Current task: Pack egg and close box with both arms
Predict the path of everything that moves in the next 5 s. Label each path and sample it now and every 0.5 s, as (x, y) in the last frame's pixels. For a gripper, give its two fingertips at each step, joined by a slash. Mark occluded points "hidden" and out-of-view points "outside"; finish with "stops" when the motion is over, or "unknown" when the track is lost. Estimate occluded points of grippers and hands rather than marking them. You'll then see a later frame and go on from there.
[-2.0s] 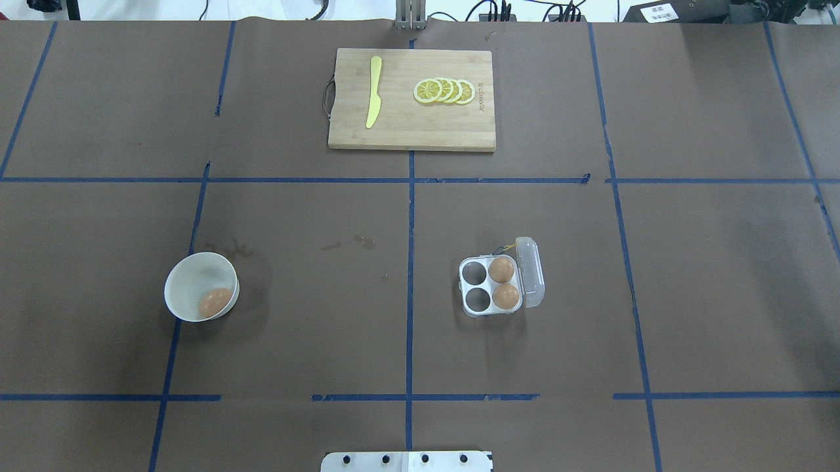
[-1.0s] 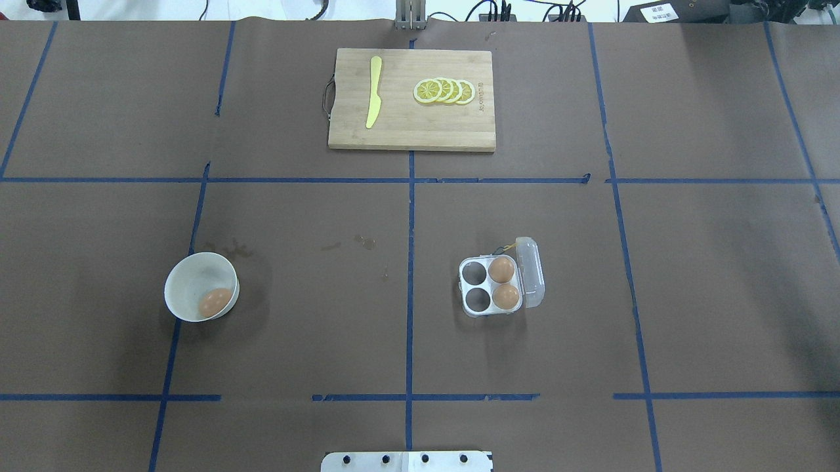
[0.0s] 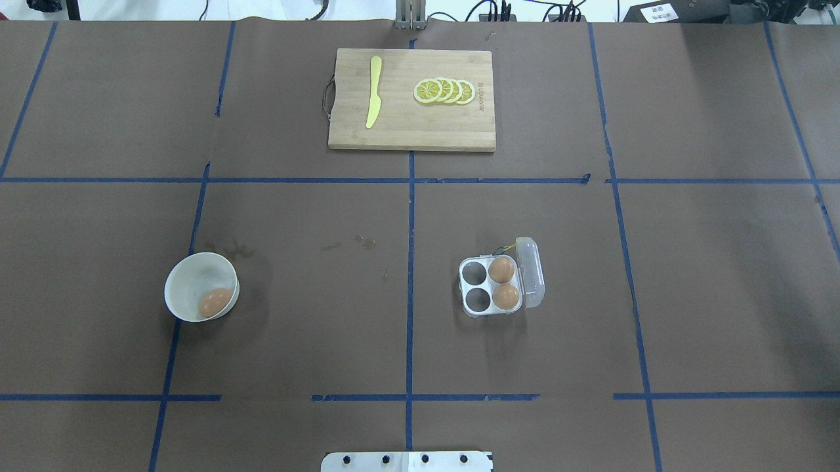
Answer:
robot's left gripper: outside (76, 162)/(110, 182) (153, 218)/(193, 232) (178, 239)/(207, 250) (191, 262)/(219, 274) (198, 278)/(224, 290) (200, 287)/(226, 299) (201, 291)/(227, 303) (200, 292)/(225, 304) (204, 293)/(224, 303) (208, 291)/(227, 300)

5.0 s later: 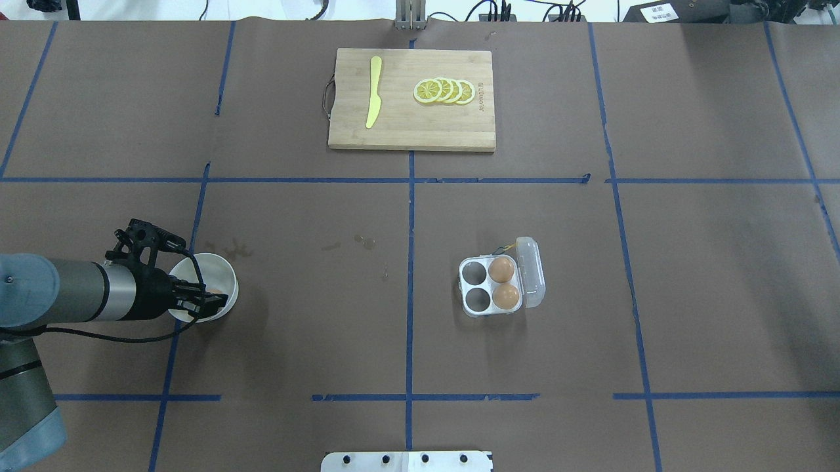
brown egg: (210, 303) (210, 303) (210, 304) (212, 296) (209, 302) (208, 302) (208, 299) (208, 291) (207, 289) (241, 261) (288, 224)
robot's left gripper: (208, 291)/(227, 300) (210, 286)/(227, 295) (209, 282)/(226, 290) (201, 283)/(228, 296) (199, 278)/(226, 291) (202, 278)/(224, 288) (198, 277)/(226, 291) (197, 284)/(225, 297) (203, 287)/(223, 297) (205, 278)/(225, 287) (244, 233)/(264, 243)

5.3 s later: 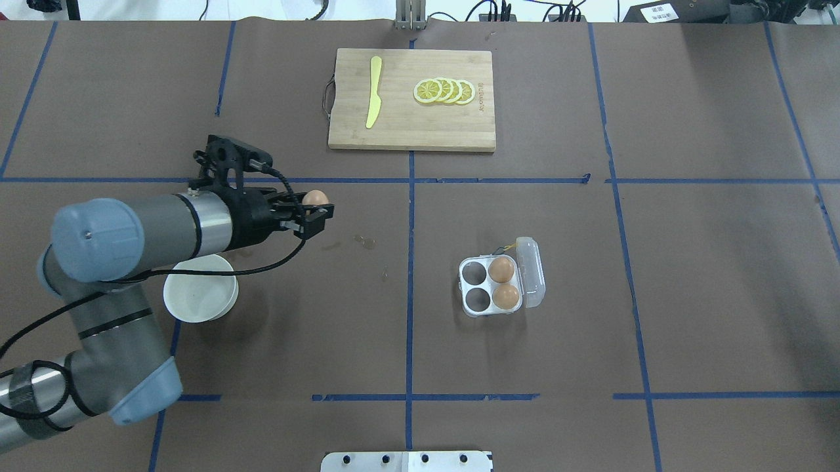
brown egg: (315, 202) (389, 223) (445, 240) (459, 247) (474, 259) (485, 270) (487, 280) (484, 289) (480, 298) stops
robot's left gripper: (308, 203)/(330, 213) (415, 217)/(439, 229) (440, 233)/(464, 250) (454, 240)/(476, 258) (474, 250)/(494, 268) (481, 260)/(500, 280) (484, 271)/(503, 292) (485, 275)/(505, 298) (485, 277)/(507, 303) (485, 258)/(521, 300) (447, 205)/(484, 245)

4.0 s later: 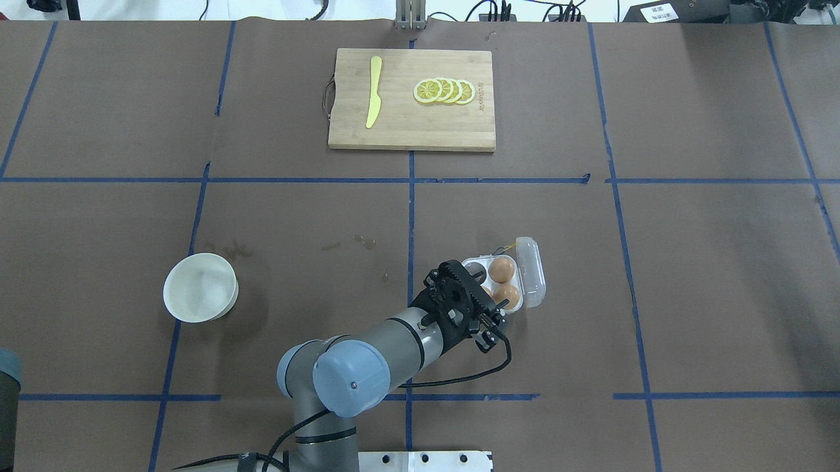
robot's left gripper: (485, 277)/(507, 303) (485, 258)/(521, 300) (447, 205)/(484, 245) (338, 159)/(380, 193) (166, 96)/(218, 117) outside/(25, 95) outside outside outside stops
robot's right gripper: outside outside outside outside outside outside outside (728, 184)/(782, 188) (637, 231)/(685, 235) (580, 249)/(630, 251) (537, 263)/(587, 267)

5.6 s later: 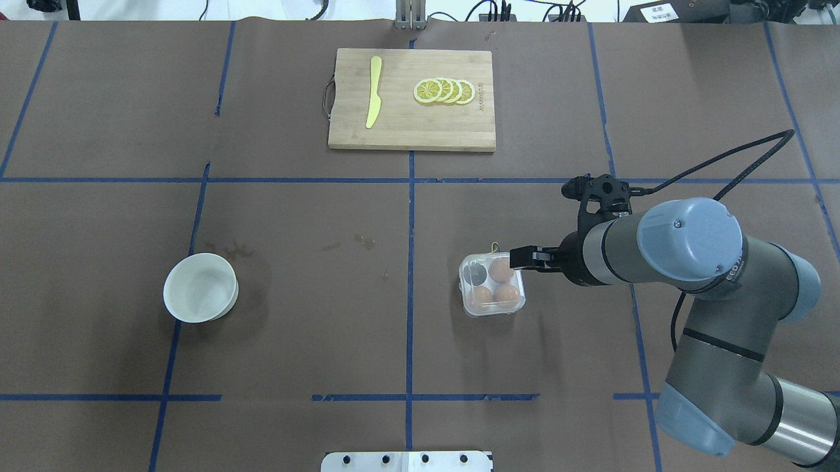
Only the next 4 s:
robot's right gripper: (520, 263)/(570, 267) (548, 243)/(600, 245) (626, 218)/(679, 215) (785, 194)/(839, 182) outside outside outside outside outside

